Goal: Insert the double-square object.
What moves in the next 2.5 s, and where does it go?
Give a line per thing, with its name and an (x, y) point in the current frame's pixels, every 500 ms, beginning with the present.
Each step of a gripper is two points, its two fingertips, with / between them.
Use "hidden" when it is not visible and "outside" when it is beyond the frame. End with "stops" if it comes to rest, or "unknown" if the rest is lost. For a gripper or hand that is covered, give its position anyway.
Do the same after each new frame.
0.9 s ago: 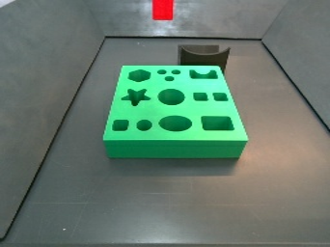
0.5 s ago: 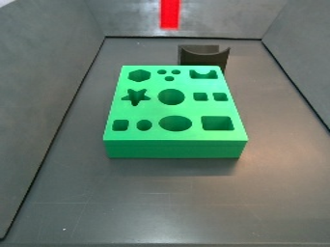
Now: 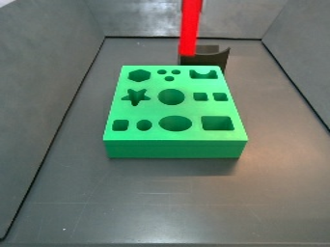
red double-square peg: (190, 22) (209, 38) (209, 49) (209, 61) (211, 69) (215, 70)
robot gripper: (182, 11)/(201, 12) (196, 39)/(218, 41) (202, 49)/(213, 53) (207, 59)/(209, 65) (210, 65)/(206, 73) (209, 66)/(207, 74)

